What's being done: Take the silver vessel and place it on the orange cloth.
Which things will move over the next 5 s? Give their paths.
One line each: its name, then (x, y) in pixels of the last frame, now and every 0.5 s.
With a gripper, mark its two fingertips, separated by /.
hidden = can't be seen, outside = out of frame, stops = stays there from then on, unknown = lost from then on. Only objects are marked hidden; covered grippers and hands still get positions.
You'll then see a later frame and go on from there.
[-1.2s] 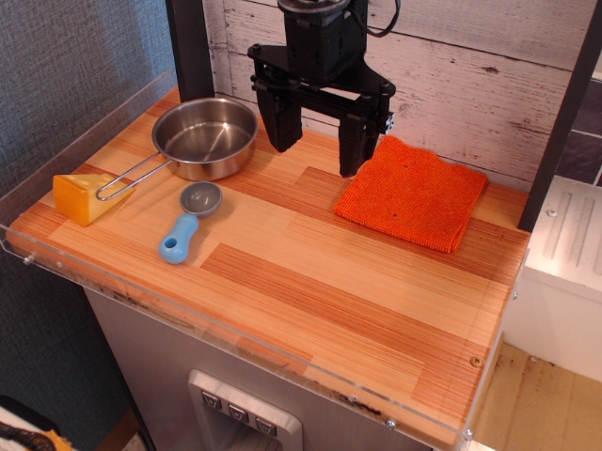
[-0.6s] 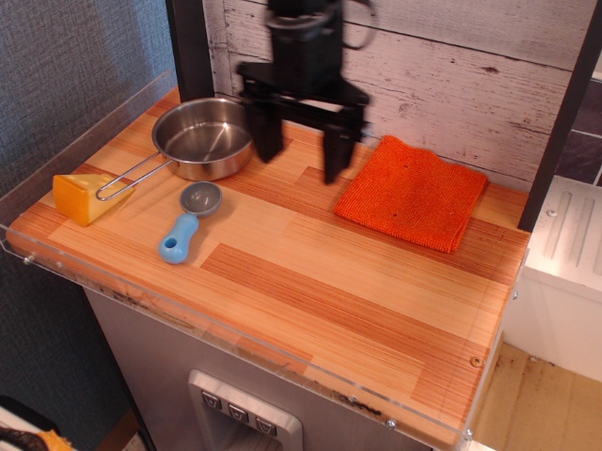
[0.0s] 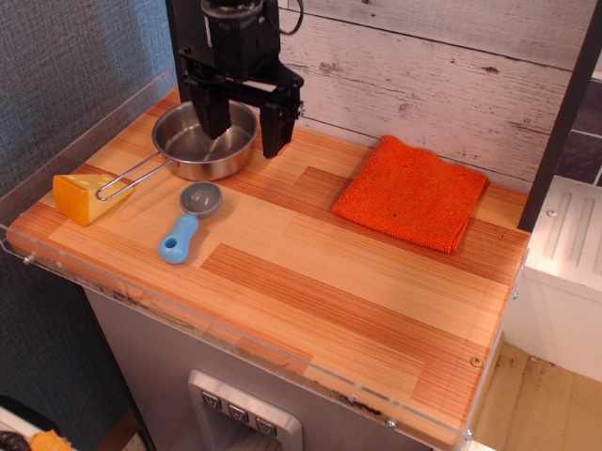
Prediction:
silver pan with wire handle: (202, 141) (202, 141) (202, 141) (189, 143) (182, 142) (243, 133) (363, 154) (383, 167) (397, 182) (405, 192) (411, 195)
black robot gripper: (215, 136)/(271, 156) (208, 145)/(260, 165) (208, 156)/(248, 171) (219, 162)/(236, 170) (212, 156)/(223, 163) (279, 143)/(290, 149) (406, 166)/(420, 173) (427, 182)/(441, 188) (439, 199)/(456, 207) (406, 192)/(451, 205) (337, 181)/(408, 203)

